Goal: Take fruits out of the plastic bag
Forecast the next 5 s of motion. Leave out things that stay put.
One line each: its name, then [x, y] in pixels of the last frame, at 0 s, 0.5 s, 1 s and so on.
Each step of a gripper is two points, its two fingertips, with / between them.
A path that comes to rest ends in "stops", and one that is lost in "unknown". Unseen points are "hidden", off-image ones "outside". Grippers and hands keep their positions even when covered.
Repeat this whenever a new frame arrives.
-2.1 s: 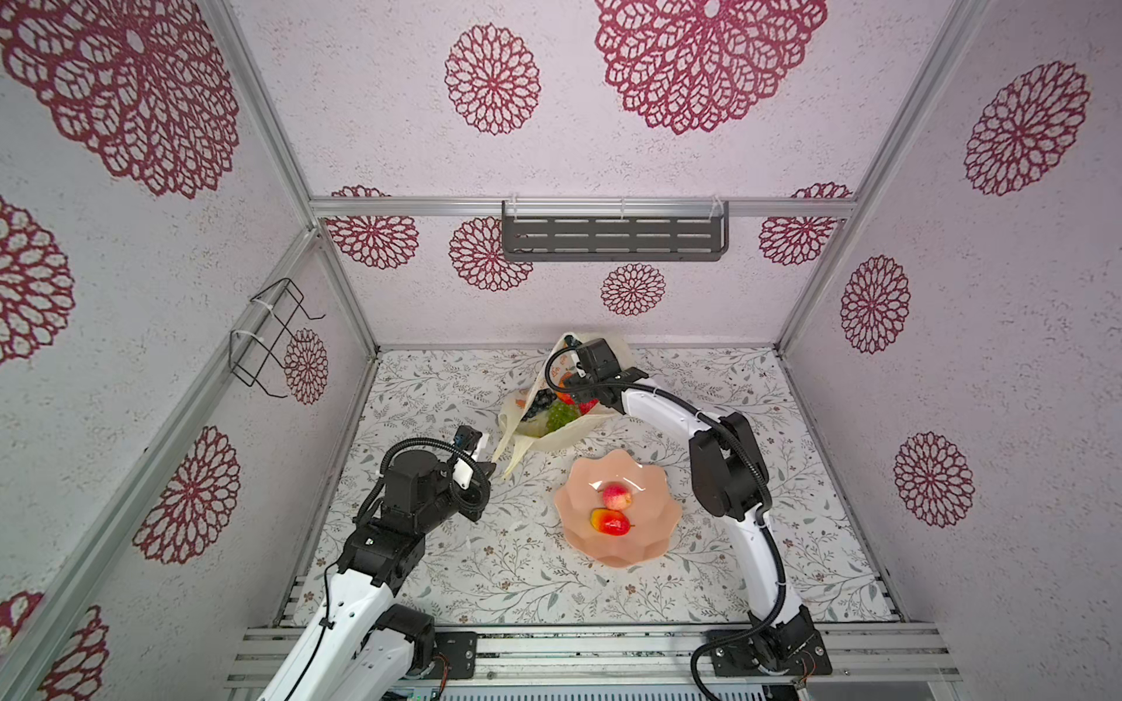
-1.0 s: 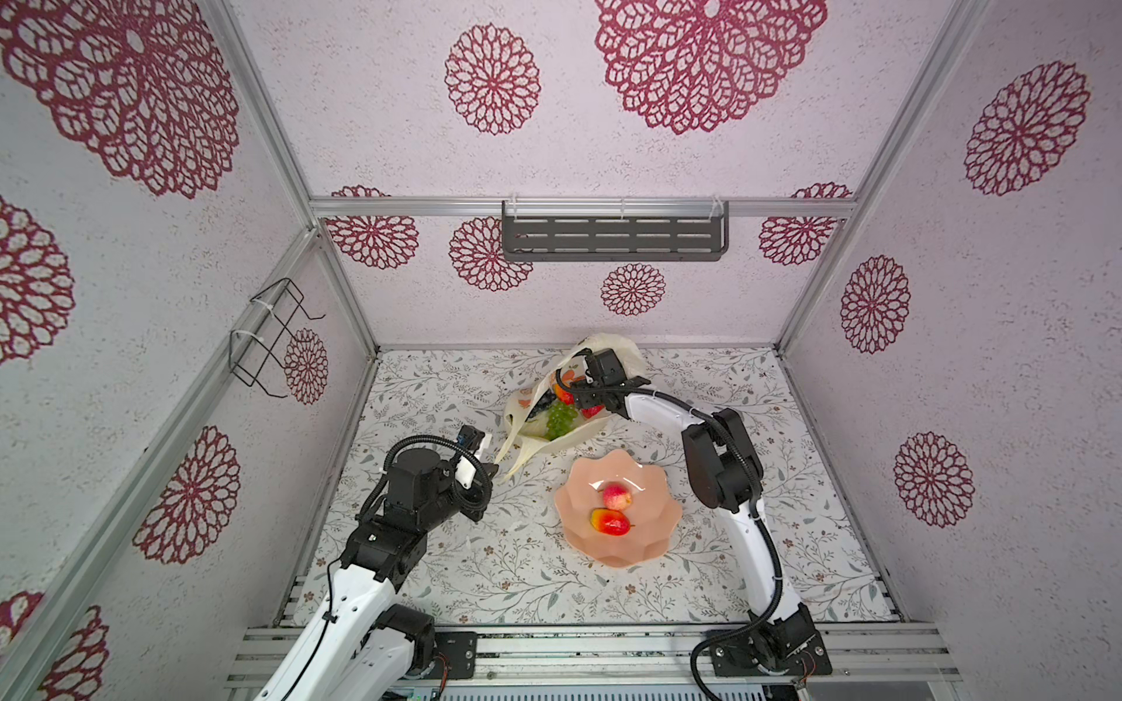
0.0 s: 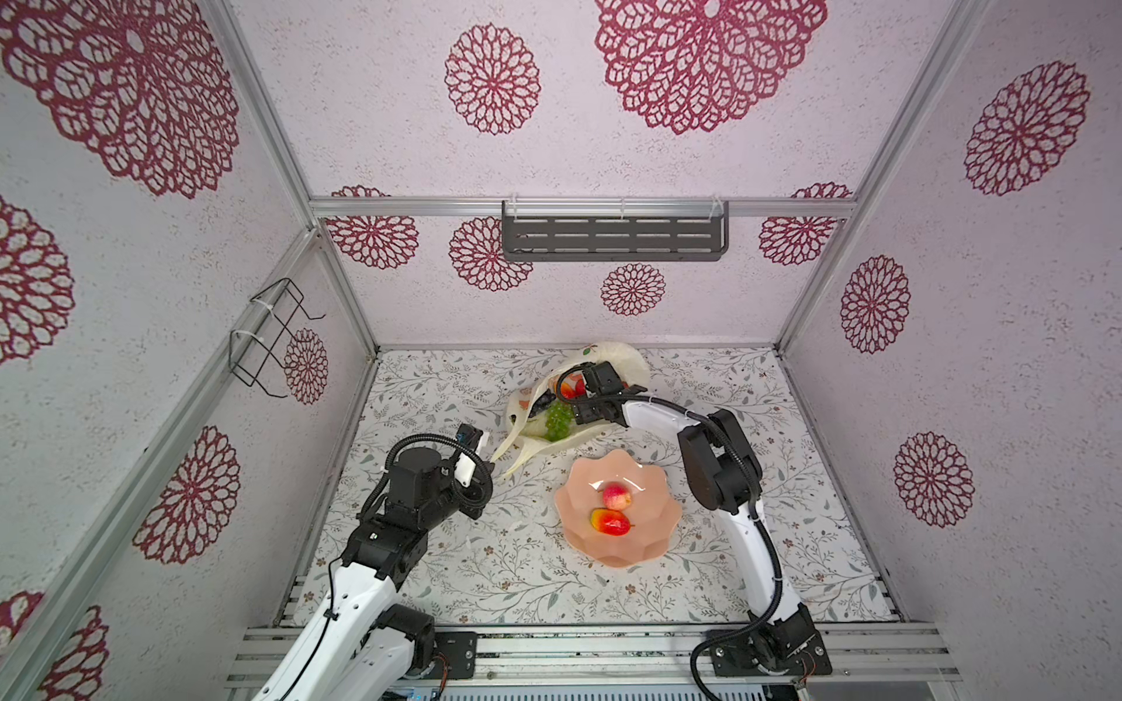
red apple: hidden hidden hidden [579, 417] [589, 429] [611, 472] [634, 500] hidden hidden hidden hidden
robot's right gripper: [577, 408]/[607, 399] [585, 417]/[601, 412] [569, 407]/[585, 402] [555, 409]/[568, 404] [566, 417]/[576, 408] [597, 476]/[610, 464] [626, 499]/[643, 490] [631, 512]/[654, 504] [627, 515]/[656, 505] [628, 514]/[662, 503] [628, 514]/[667, 504]

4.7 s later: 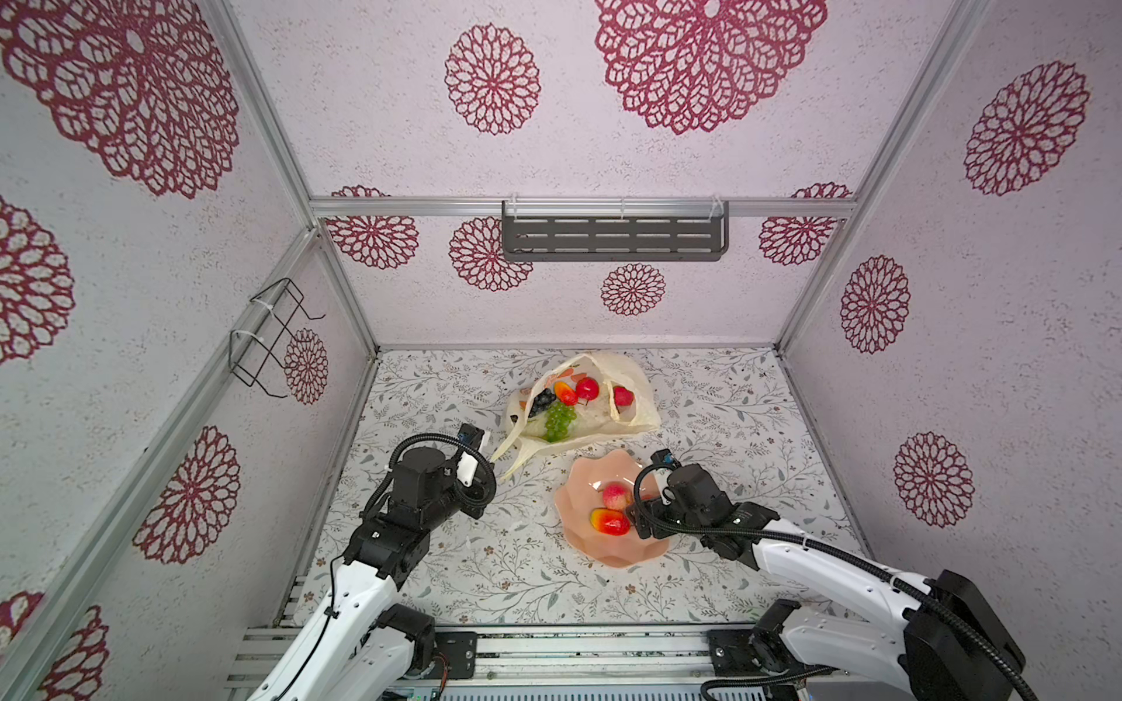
robot's left gripper: [491, 466]/[495, 467] [491, 465]/[495, 467] [491, 465]/[495, 467] [492, 466]/[496, 468] [492, 466]/[496, 468] [492, 466]/[496, 468] [493, 466]/[497, 468] [493, 467]/[499, 470] [505, 454]/[536, 479] [560, 469]/[593, 499] [590, 470]/[623, 492]
robot's right gripper: [628, 514]/[663, 503] [633, 512]/[670, 504] [627, 507]/[663, 497] [631, 499]/[667, 487] [616, 500]/[658, 489] [622, 490]/[664, 483] [611, 493]/[631, 496] [603, 493]/[629, 496] [603, 488]/[629, 492] [605, 472]/[626, 475] [609, 479]/[629, 483]

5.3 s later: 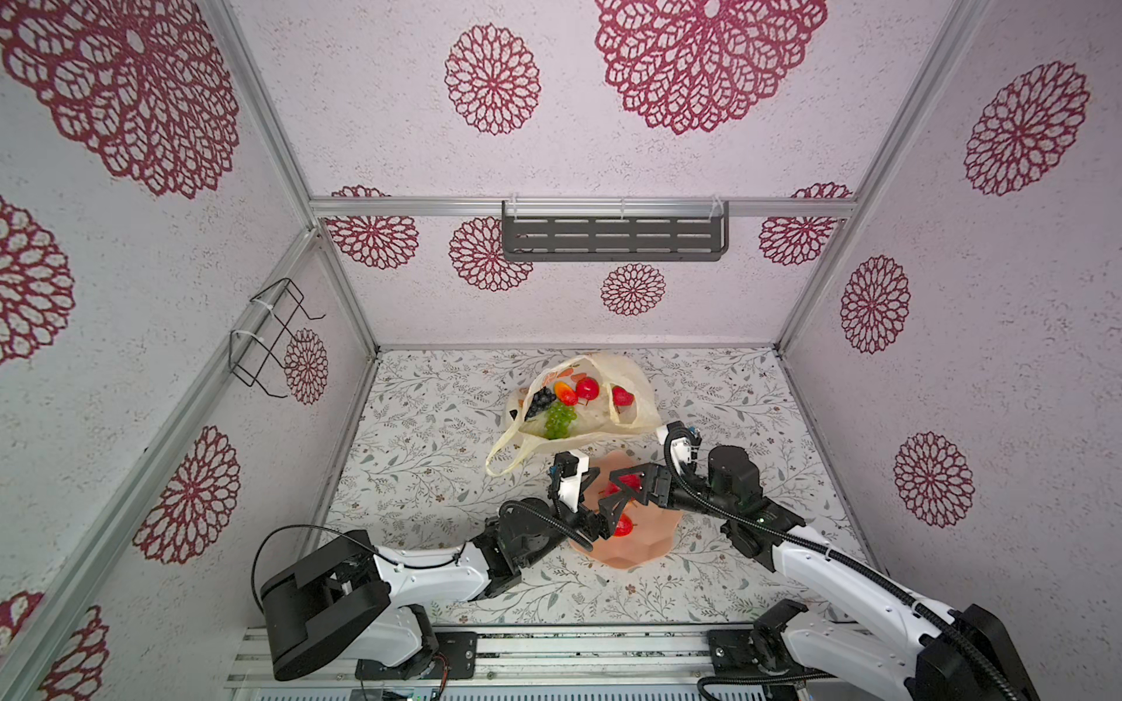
cream plastic bag: [582, 403] [582, 403] [582, 403] [582, 403] [577, 405] [561, 414] [567, 409] [574, 406] stops
red apple: [628, 484] [600, 503] stops
robot's left gripper: [599, 470]/[630, 491] [585, 476]/[616, 495] [528, 430]/[565, 437] [469, 458]/[504, 442] [499, 470]/[504, 468] [486, 506]/[487, 505] [492, 503]/[493, 502] [512, 487]/[513, 486] [523, 505]/[524, 505] [506, 508]/[508, 508] [509, 518]/[510, 518]
robot's right gripper: [610, 478]/[627, 482] [616, 487]/[638, 490] [617, 432]/[632, 430] [555, 388]/[575, 382] [535, 428]/[552, 421] [548, 411]/[576, 401] [561, 419]/[589, 408] [583, 417]/[616, 404] [589, 429]/[622, 420] [584, 418]/[616, 411] [587, 389]/[621, 386]

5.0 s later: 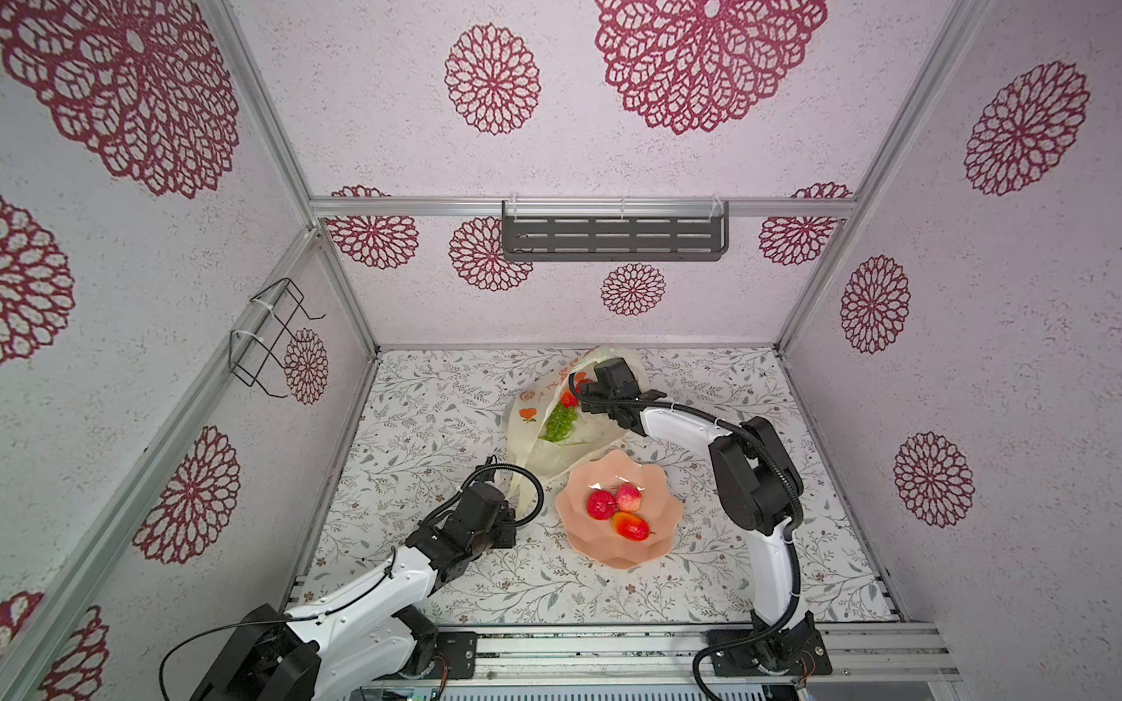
red apple: [584, 387] [593, 391] hidden hidden hidden [591, 387] [587, 391] [575, 412] [572, 424] [570, 443] [568, 447]
robot's left gripper: [509, 518]/[510, 518] [512, 514]/[513, 514] [513, 513]/[514, 513] [514, 511]/[515, 511] [513, 511]/[514, 511] [513, 495]/[514, 495] [511, 481]/[512, 481] [507, 476]/[508, 476] [505, 475]/[506, 475] [513, 458]/[514, 458] [512, 459]/[514, 459]
robot's right gripper: [587, 389]/[621, 386] [601, 393]/[635, 394] [603, 398]/[634, 402] [600, 396]/[633, 401] [605, 395]/[626, 399] [602, 397]/[621, 400] [582, 412]/[598, 413] [566, 424]/[580, 419] [563, 436]/[576, 428] [560, 451]/[572, 450] [559, 455]/[570, 452]

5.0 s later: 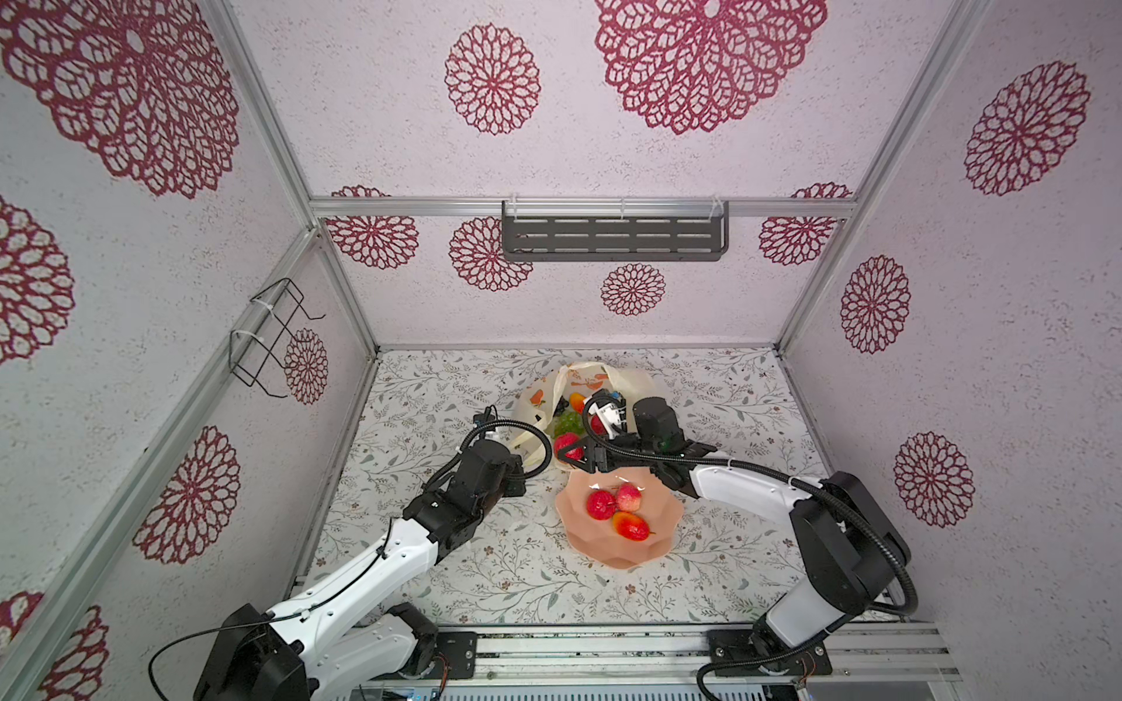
red apple: [568, 447] [589, 456] [612, 493] [613, 518] [605, 531] stops
robot's left gripper: [512, 459]/[514, 459] [504, 470]/[505, 470] [502, 480]/[503, 480] [497, 490]/[498, 490] [496, 492]/[498, 492] [497, 492]/[498, 492] [498, 494]/[499, 494] [498, 505]/[500, 505] stops
robot's right gripper: [559, 455]/[570, 452] [579, 463]/[590, 450] [612, 520]/[627, 505] [607, 542]/[624, 522] [602, 550]/[622, 524] [603, 547]/[622, 522] [592, 483]/[603, 471] [547, 433]/[557, 424] [561, 437]/[577, 427] [584, 414]/[609, 404] [586, 419]/[617, 410]

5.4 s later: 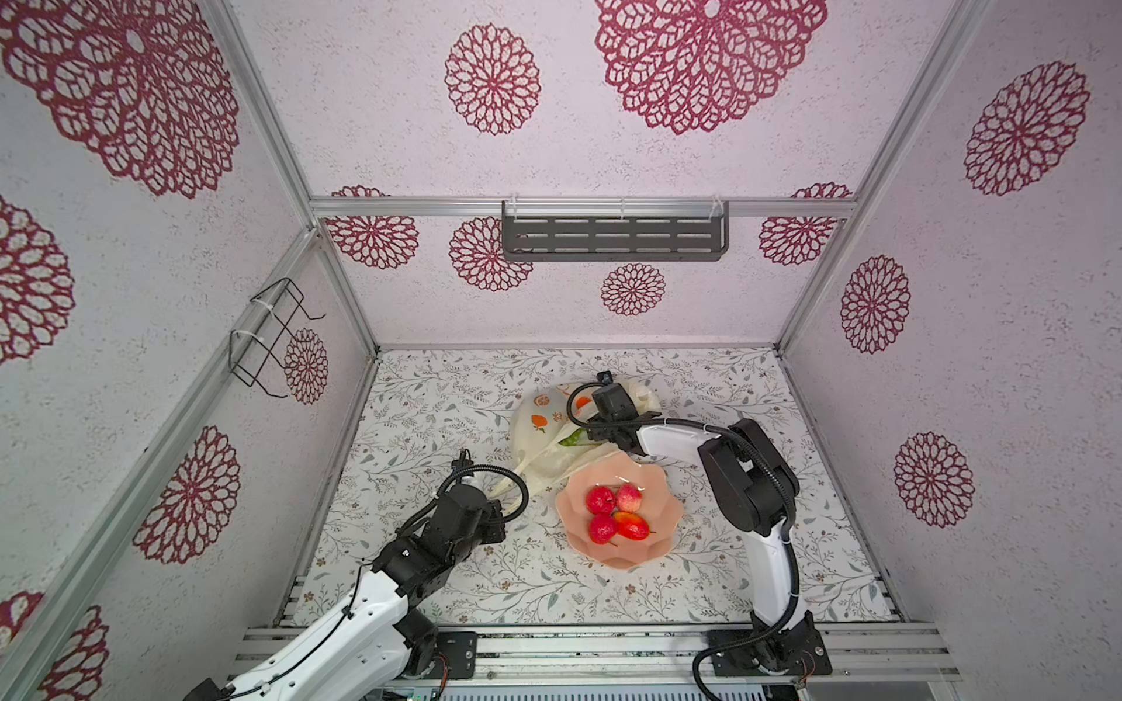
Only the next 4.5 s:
red strawberry: hidden hidden hidden [587, 417] [596, 438] [632, 482] [664, 512] [666, 518] [660, 514] [652, 508]
robot's left gripper: [498, 506]/[499, 506] [498, 502]/[499, 502] [500, 498]/[502, 498] [504, 493]/[505, 493] [505, 486]/[506, 486] stops
robot's right gripper: [592, 418]/[622, 412] [592, 416]/[614, 413] [584, 406]/[605, 403] [577, 411]/[596, 408] [574, 428]/[589, 417] [611, 484]/[629, 470] [661, 508]/[684, 502] [656, 514]/[681, 510] [654, 513]/[678, 508] [643, 505]/[668, 500]

